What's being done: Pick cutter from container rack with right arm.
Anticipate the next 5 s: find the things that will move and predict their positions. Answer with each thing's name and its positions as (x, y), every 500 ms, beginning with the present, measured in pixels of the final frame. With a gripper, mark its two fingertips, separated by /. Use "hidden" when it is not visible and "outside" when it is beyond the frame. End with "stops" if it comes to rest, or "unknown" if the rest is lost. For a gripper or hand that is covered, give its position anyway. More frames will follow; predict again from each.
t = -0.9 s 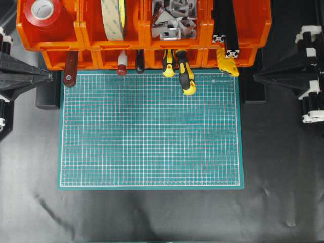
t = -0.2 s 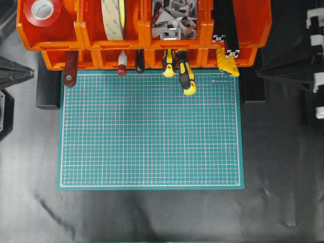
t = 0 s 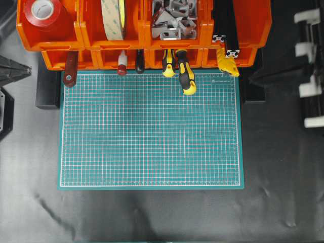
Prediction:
yellow utility cutter: (224, 53) (224, 53) (224, 53) (224, 53) (224, 53) (224, 53) (223, 53) (226, 61) (223, 101) (181, 156) (150, 155)
robot's left gripper: (16, 73)/(16, 78) (16, 72)/(16, 77) (16, 72)/(16, 77) (15, 70)/(15, 74) (17, 76)/(17, 80) (17, 77)/(17, 81) (18, 78)/(18, 83) (18, 78)/(18, 83) (14, 80)/(14, 85) (3, 77)/(2, 82) outside
robot's right gripper: (250, 88)/(249, 80) (231, 107)/(231, 100) (226, 125)/(224, 92) (220, 110)/(225, 78) (210, 103)/(215, 72) (211, 100)/(216, 70) (213, 95)/(215, 80) (212, 102)/(215, 88) (208, 153)/(210, 138) (178, 211)/(177, 197) (155, 203)/(149, 191)

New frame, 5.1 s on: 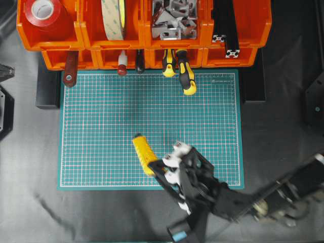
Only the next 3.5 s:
yellow utility cutter: (145, 155) (135, 127) (137, 123) (143, 125) (148, 127) (151, 127) stops
robot's right gripper: (152, 197)/(145, 186) (140, 165)/(133, 154) (141, 159)/(134, 147) (147, 164)/(140, 152) (158, 171)/(145, 148) (169, 181)/(158, 152) (170, 192)/(163, 153) (201, 184)/(190, 142)

